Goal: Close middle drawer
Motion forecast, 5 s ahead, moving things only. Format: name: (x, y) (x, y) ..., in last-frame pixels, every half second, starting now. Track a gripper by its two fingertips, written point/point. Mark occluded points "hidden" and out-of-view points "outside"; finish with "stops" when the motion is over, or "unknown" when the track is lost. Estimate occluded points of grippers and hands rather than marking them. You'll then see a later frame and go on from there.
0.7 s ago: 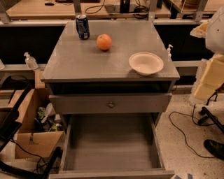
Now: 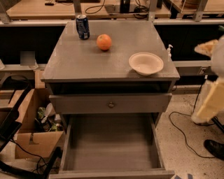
robot gripper: (195, 49)/(194, 119) (199, 80)/(196, 142) (202, 111)/(199, 164) (201, 133)/(196, 178) (184, 143)/(173, 178) (168, 160)/(166, 178) (156, 176)/(158, 178) (155, 178)/(157, 178) (152, 178)/(153, 178) (148, 178)/(149, 178) (144, 175)/(145, 178)

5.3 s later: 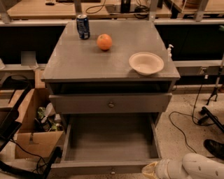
gray middle drawer: (111, 142) (112, 140) (112, 138) (111, 136) (111, 133) (111, 130) (111, 130) (111, 129) (111, 128) (111, 126) (111, 124)
robot gripper: (142, 170)/(143, 173) (140, 166)/(140, 169) (137, 163)/(138, 165) (135, 159)/(136, 162) (134, 155)/(134, 157) (132, 150)/(132, 152) (131, 146)/(131, 148) (130, 142)/(131, 144) (130, 139)/(131, 141) (129, 136)/(129, 138) (128, 134)/(129, 136)

